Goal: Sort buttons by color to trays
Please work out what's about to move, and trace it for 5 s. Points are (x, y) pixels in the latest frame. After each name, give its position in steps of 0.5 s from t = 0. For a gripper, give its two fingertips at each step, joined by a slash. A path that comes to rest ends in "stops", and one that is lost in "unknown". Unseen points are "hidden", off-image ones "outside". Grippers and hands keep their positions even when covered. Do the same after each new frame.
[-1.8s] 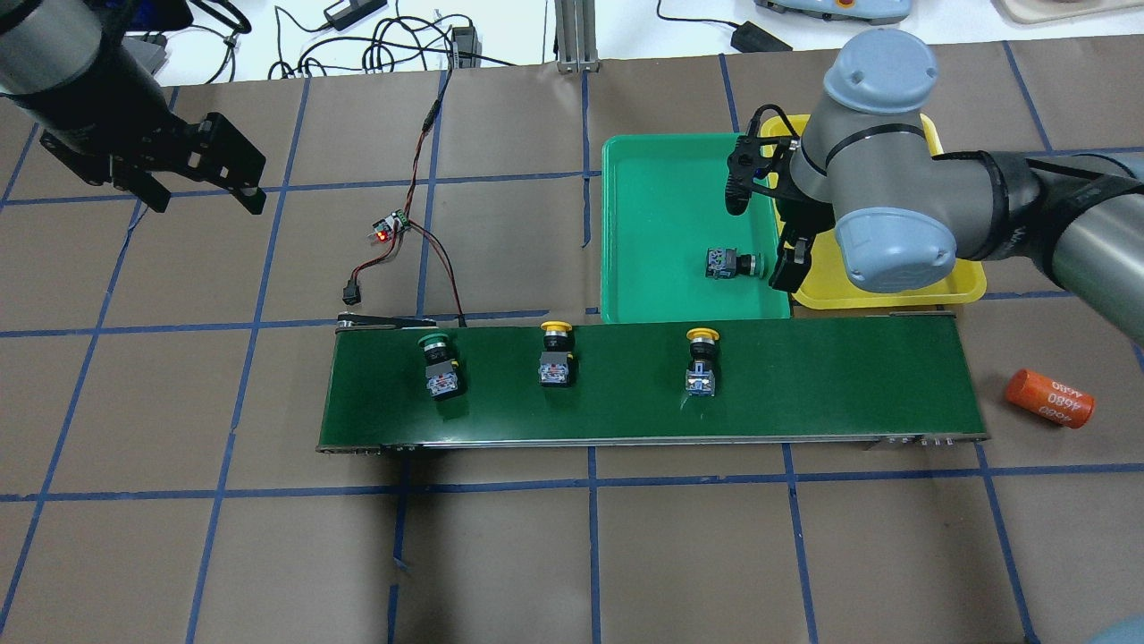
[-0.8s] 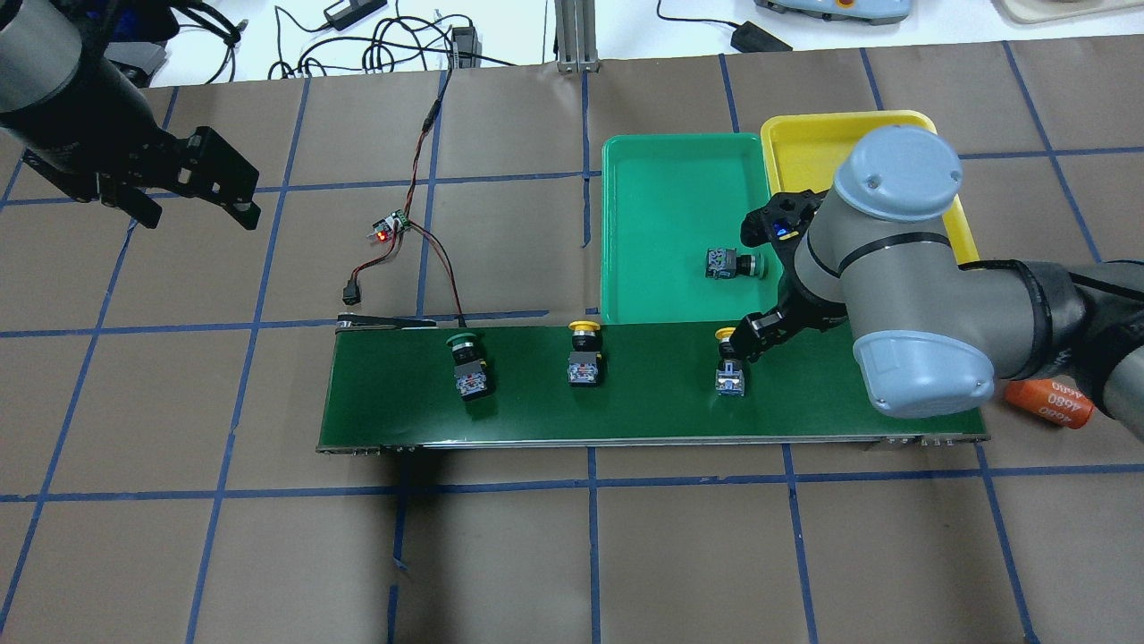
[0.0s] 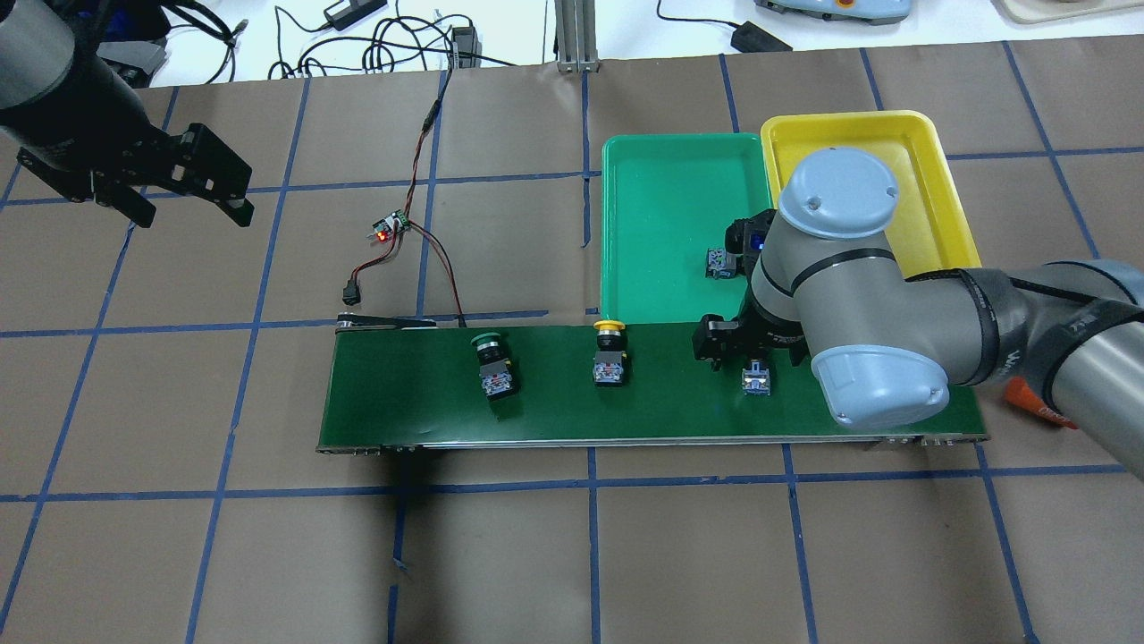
yellow-capped push button: (756, 361) (759, 363) (777, 329) (812, 254) (859, 233) (888, 231) (902, 230) hidden (906, 229) stops
yellow-capped push button: (610, 354) (624, 354) (640, 352) (654, 352) (668, 352) (682, 352) (695, 351) (706, 351) (717, 351) (736, 351) (747, 348)
green-capped push button: (493, 365) (508, 365) (523, 365) (537, 365) (552, 365) (566, 364) (579, 363) (590, 363) (600, 363) (618, 363) (633, 363)
robot's left gripper: (158, 221)/(248, 219) (160, 225)/(251, 217) (161, 227)/(252, 219) (162, 229)/(252, 219) (163, 229)/(253, 218) (161, 230)/(252, 218) (161, 231)/(252, 220) (163, 235)/(254, 223) (158, 231)/(250, 220) (168, 231)/(259, 220) (208, 239)/(304, 241)
robot's right gripper: (718, 361)/(790, 357) (728, 376)/(782, 371) (751, 343)/(777, 340) (789, 262)/(813, 259) (863, 234)/(886, 230) (862, 231)/(918, 221) (840, 243)/(905, 232) (779, 296)/(852, 289) (725, 341)/(795, 336) (719, 357)/(787, 352) (724, 366)/(773, 363)

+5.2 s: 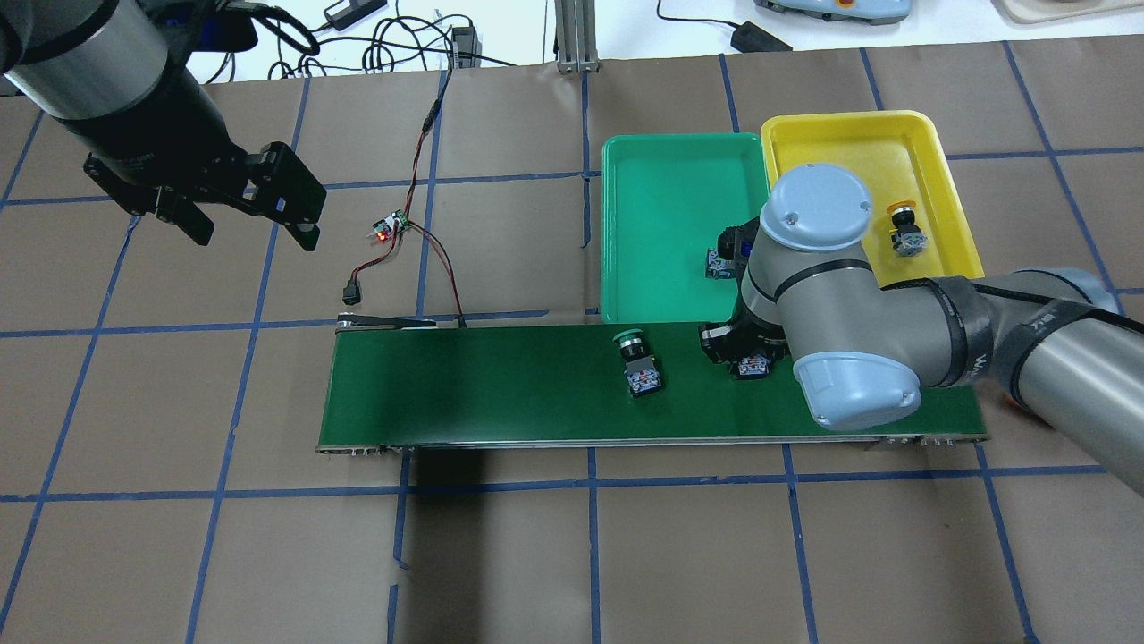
yellow-capped push button: (751, 347) (803, 279) (851, 218) (847, 229) (847, 229) hidden hidden (847, 229) hidden hidden (847, 229)
green-capped push button: (638, 363) (653, 362) (668, 361) (681, 361) (694, 361) (708, 361) (722, 361) (738, 360) (737, 341) (717, 280) (692, 225)
robot's left gripper: (218, 238)/(315, 243) (221, 242)/(317, 247) (211, 237)/(309, 240) (184, 229)/(282, 228) stops
robot's right gripper: (735, 358)/(766, 356) (763, 281)/(793, 277) (834, 232)/(861, 227) (841, 229)/(884, 219) (821, 237)/(882, 221) (777, 300)/(844, 288) (721, 347)/(789, 338) (708, 366)/(771, 358) (725, 370)/(755, 365) (706, 284)/(736, 280) (676, 217)/(709, 212)

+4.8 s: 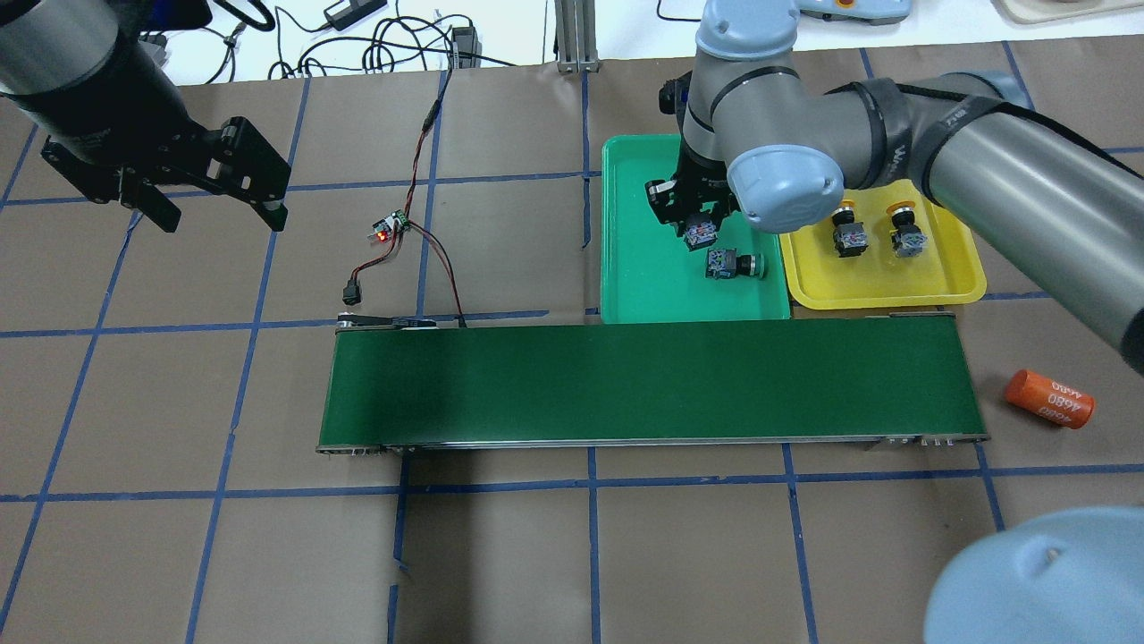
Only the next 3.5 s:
robot's right gripper: (683, 230)/(715, 225) (661, 209)/(723, 200) (680, 185)/(756, 174) (718, 175)/(813, 161) (728, 184)/(830, 169) (729, 188)/(833, 181) stops

